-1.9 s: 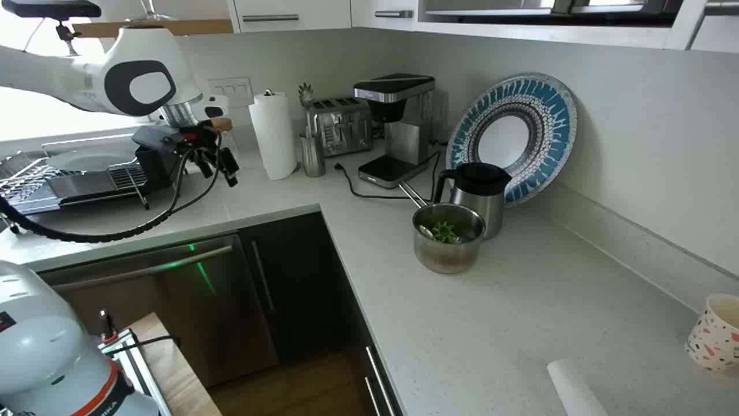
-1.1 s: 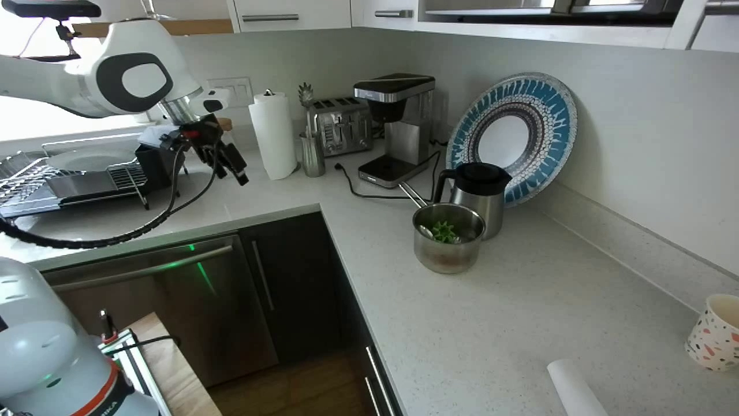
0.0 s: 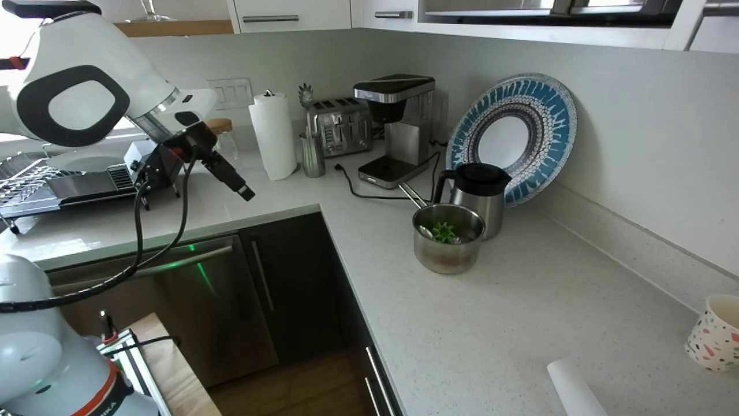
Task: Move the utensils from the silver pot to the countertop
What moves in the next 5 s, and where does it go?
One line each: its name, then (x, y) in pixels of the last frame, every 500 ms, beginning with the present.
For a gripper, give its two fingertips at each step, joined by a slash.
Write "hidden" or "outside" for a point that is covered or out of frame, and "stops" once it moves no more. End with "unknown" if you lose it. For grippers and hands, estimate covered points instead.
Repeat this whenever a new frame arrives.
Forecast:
gripper: (253, 198)/(239, 184) (263, 193)/(249, 178) (326, 214)/(313, 186) (344, 224)/(332, 195) (395, 255)/(387, 222) (421, 271)/(414, 238) (425, 265)/(419, 232) (438, 258)/(434, 227) (439, 262)/(437, 236) (446, 271)/(446, 261) (454, 275)/(454, 273)

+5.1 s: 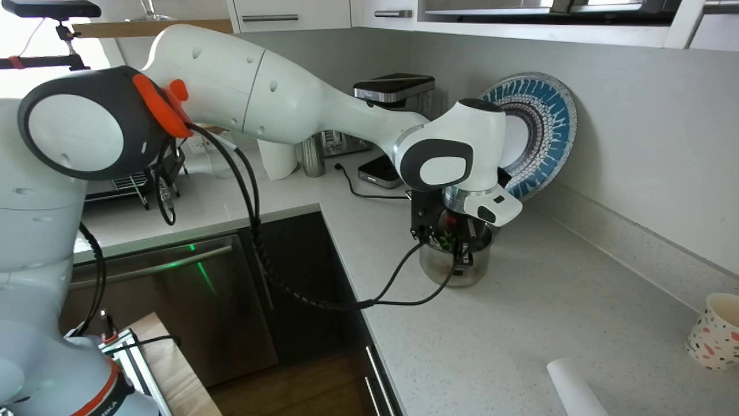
silver pot: (453, 248) (452, 251) (437, 253) (444, 262) (458, 272) (450, 287) (456, 295) (471, 281) (482, 272) (478, 276) (498, 268)
green plastic utensil: (446, 242) (442, 246) (426, 249) (429, 258) (440, 269) hidden hidden hidden hidden hidden hidden
gripper: (457, 276)/(457, 275) (471, 276)/(470, 275) (464, 282)/(463, 280) (484, 292)/(483, 291) (507, 281)/(505, 281) (505, 291)/(502, 291) (512, 292)/(509, 292) (524, 266)/(522, 266) (529, 246)/(527, 247) (519, 254)/(517, 255) (533, 240)/(531, 241)

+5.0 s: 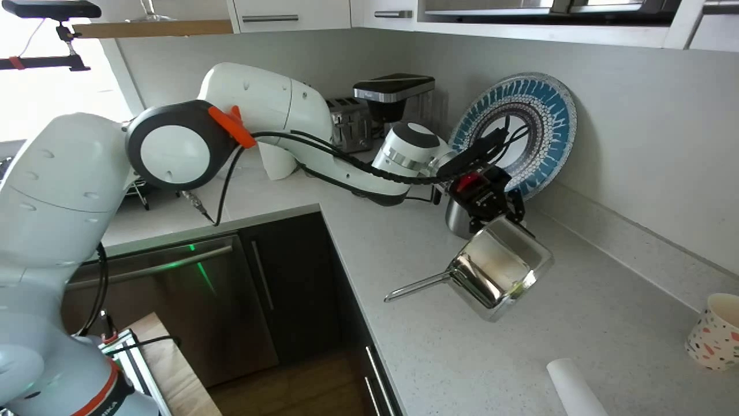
silver pot: (498, 268) (510, 272) (523, 285) (551, 276) (564, 261) (573, 246) (551, 249) (530, 252) (521, 254) (511, 262) (491, 244)
green plastic utensil: hidden hidden hidden hidden hidden (434, 245) (424, 238) (415, 232) stops
metal spoon: hidden hidden hidden hidden hidden hidden hidden (476, 261) (474, 258) (468, 267) (454, 266)
gripper: (533, 240)/(531, 241) (544, 241)/(543, 242) (547, 253)/(546, 254) (570, 236)/(569, 237) (571, 225)/(570, 226) (580, 209)/(580, 210) (575, 212)/(574, 214) (567, 212)/(565, 214) (558, 218)/(556, 220) (551, 223)/(549, 224) (529, 204)/(527, 206)

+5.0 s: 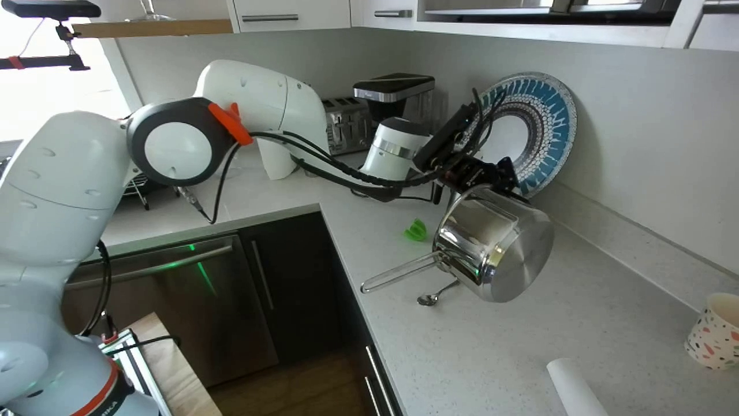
silver pot: (491, 244) (509, 239) (540, 216) (530, 223) (513, 217) (487, 186) (434, 149) (413, 158) (380, 165) (370, 170) (362, 187)
metal spoon: (454, 266) (465, 278) (442, 314) stops
metal spoon: hidden (469, 281) (463, 313) stops
gripper: (529, 204)/(527, 206) (539, 202)/(538, 203) (566, 175)/(565, 177) (564, 181)/(563, 183) (552, 182)/(550, 184) (514, 147)/(513, 149) (452, 114)/(452, 116) (438, 133)/(437, 134) (408, 145)/(407, 146) (409, 154)/(408, 155) (390, 179)/(389, 180)

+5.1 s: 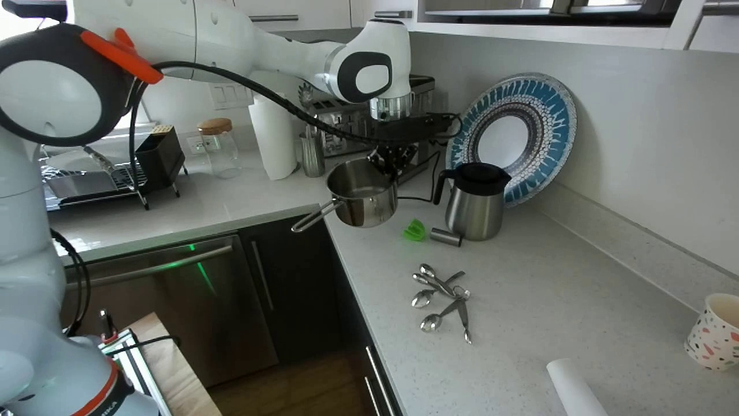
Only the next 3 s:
silver pot: (360, 193) (362, 193) (358, 197) (362, 205) (368, 211) stops
gripper: (396, 185)/(394, 185) (395, 185)/(394, 185) (390, 186)/(389, 187) (384, 206)/(383, 206) (403, 205)/(398, 205) (420, 179)/(397, 184) (412, 139)/(382, 151)

